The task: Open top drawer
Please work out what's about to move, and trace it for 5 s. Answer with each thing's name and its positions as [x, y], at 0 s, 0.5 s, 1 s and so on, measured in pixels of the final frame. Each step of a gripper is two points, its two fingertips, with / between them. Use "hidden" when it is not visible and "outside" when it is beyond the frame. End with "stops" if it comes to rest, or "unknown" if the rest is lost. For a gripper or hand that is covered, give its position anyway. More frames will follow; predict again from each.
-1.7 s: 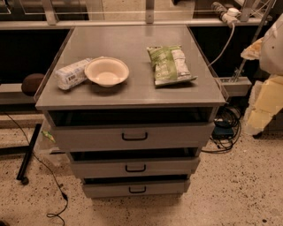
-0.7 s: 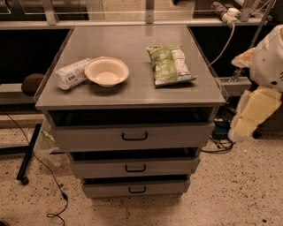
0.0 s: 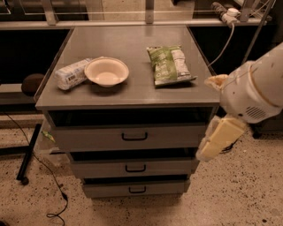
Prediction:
robot gripper with yellow fingers: [205, 82]/[200, 158] [194, 83]/[183, 157] [191, 83]/[178, 157] [186, 94]/[176, 164] [181, 113]/[174, 177] [172, 122]/[167, 181] [168, 121]/[160, 176] [166, 118]/[154, 170] [165, 120]/[152, 168] [165, 119]/[153, 165] [164, 123]/[155, 153]

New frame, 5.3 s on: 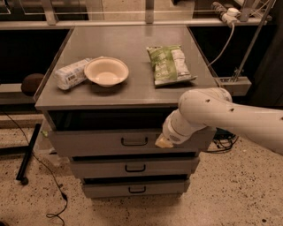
gray drawer with black handle: [132, 129] [132, 131] [133, 133] [132, 134] [132, 137] [133, 142] [133, 143] [133, 144] [133, 146] [133, 148] [133, 148]
robot gripper with yellow fingers: [162, 128]/[157, 143] [161, 130]/[157, 143] [161, 132]/[158, 146] [160, 134]/[158, 147] [161, 138]/[160, 150] [173, 141]/[166, 172] [179, 138]/[170, 182] [174, 149]/[170, 171] [173, 154]/[172, 164] [174, 157]/[173, 168] [174, 158]/[173, 169]

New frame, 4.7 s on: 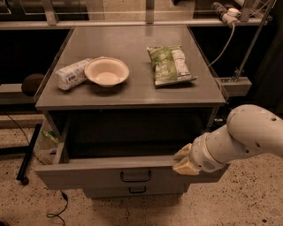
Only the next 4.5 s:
gray drawer with black handle: [133, 148] [133, 149] [133, 149] [133, 149] [133, 149] [133, 153] [133, 160] [133, 166] stops
robot gripper with yellow fingers: [174, 158]/[173, 168] [174, 158]/[173, 169] [177, 157]/[175, 182] [181, 156]/[178, 201] [186, 154]/[181, 220] [189, 164]/[183, 213] [187, 179]/[184, 208] [185, 191]/[184, 205] stops

